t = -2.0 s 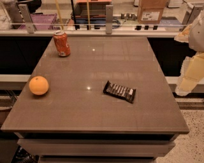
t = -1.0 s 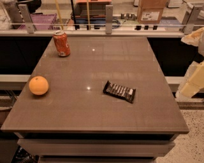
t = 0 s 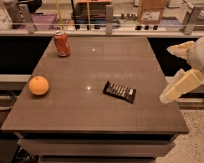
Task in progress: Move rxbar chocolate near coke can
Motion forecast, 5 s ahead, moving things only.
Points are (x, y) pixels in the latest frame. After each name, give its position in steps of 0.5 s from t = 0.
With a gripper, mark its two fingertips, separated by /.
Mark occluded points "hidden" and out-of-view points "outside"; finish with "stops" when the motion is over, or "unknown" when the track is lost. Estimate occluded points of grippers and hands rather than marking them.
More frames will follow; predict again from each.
robot gripper with cream fingers: (162, 100)/(168, 49) (157, 99)/(165, 51) (149, 100)/(159, 55) (140, 102)/(151, 59) (134, 104)/(146, 62) (131, 105)/(143, 65) (127, 107)/(141, 67) (123, 107)/(136, 69) (117, 108)/(133, 71) (113, 107)/(129, 75) (112, 100)/(123, 80)

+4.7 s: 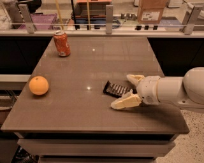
black chocolate rxbar: (120, 92) (118, 92) (118, 91) (119, 89) (118, 86) (118, 79) (116, 70) (114, 61) (108, 55) (102, 50) (97, 48)
robot gripper with cream fingers: (112, 106)/(127, 76) (112, 98)/(121, 82) (113, 94)/(119, 83) (114, 93)/(120, 82) (113, 89)/(119, 79) (112, 82)/(118, 72) (111, 73)/(116, 64) (109, 64)/(114, 55) (104, 57)/(109, 49) (98, 52)/(103, 45) (94, 50)/(98, 43)

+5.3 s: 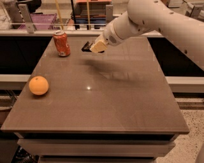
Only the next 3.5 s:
black chocolate rxbar: (93, 48) (90, 49) (87, 51) (84, 53) (83, 55) (82, 56) (82, 55) (83, 57)
robot gripper with cream fingers: (91, 49)/(95, 43) (87, 51)/(91, 45) (84, 53)/(88, 46) (81, 55)/(85, 48) (80, 56)/(84, 50) (79, 57)/(83, 50) (79, 56)/(83, 50) (78, 58)/(84, 49)

